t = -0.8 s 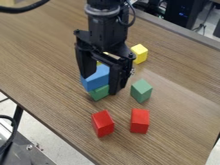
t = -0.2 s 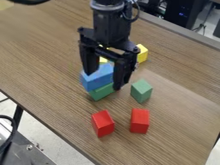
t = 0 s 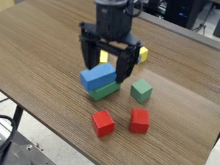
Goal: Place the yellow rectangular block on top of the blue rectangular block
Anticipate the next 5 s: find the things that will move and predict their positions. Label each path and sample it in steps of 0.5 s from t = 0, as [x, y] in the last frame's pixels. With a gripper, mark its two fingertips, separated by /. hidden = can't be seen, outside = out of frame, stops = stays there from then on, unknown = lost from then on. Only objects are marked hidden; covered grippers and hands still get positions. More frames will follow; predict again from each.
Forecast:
yellow rectangular block: [101, 56] [101, 56] [101, 56] [101, 56] [101, 56] [101, 56] [101, 56] [100, 56] [99, 56] [95, 59] [91, 61]
black robot gripper: [90, 69]/[119, 82] [109, 54]/[140, 61] [76, 44]/[108, 49] [57, 43]/[86, 46] [60, 44]/[86, 46] [70, 48]/[95, 50] [82, 52]/[107, 55] [86, 57]/[110, 59] [87, 64]/[109, 64] [81, 65]/[102, 68] [75, 67]/[94, 72]

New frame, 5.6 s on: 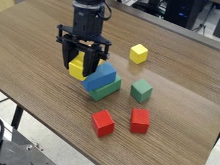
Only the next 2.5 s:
yellow rectangular block: [85, 63] [87, 60] [90, 61] [93, 66] stops
black robot gripper: [68, 69]/[85, 76] [70, 67]/[88, 74] [72, 67]/[93, 75] [74, 69]/[100, 80] [70, 67]/[98, 78] [74, 61]/[103, 80]

